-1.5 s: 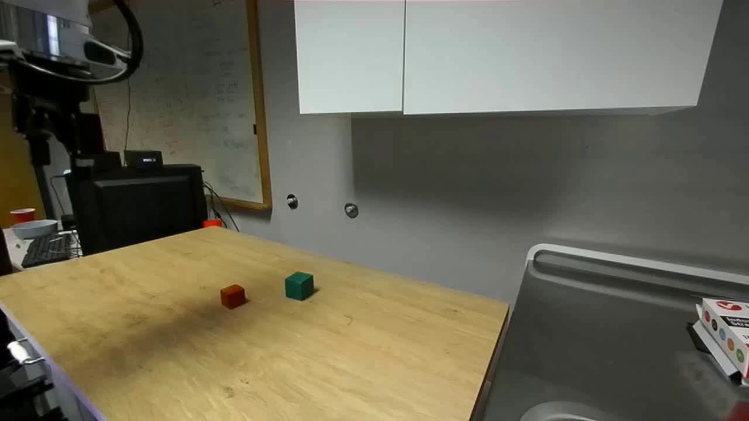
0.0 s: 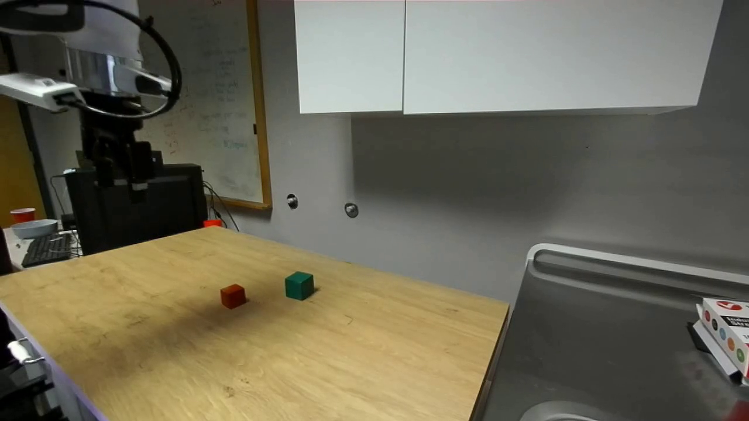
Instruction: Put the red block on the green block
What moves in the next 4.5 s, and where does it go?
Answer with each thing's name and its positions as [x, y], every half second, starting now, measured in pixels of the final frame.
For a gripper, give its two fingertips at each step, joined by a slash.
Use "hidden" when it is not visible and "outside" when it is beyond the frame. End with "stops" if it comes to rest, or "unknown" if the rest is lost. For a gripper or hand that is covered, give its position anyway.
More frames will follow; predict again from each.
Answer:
red block: [233, 296] [233, 296] [233, 296] [233, 296] [234, 296] [240, 291] [259, 263] [278, 250] [290, 256] [294, 265]
gripper: [136, 204]/[106, 190] [192, 239]/[168, 225] [224, 256]/[202, 243] [247, 277]/[227, 263] [242, 307]/[224, 292] [239, 308]/[231, 300] [259, 279]/[249, 273] [284, 254]/[275, 248] [294, 269]/[285, 263] [298, 277]/[289, 271]

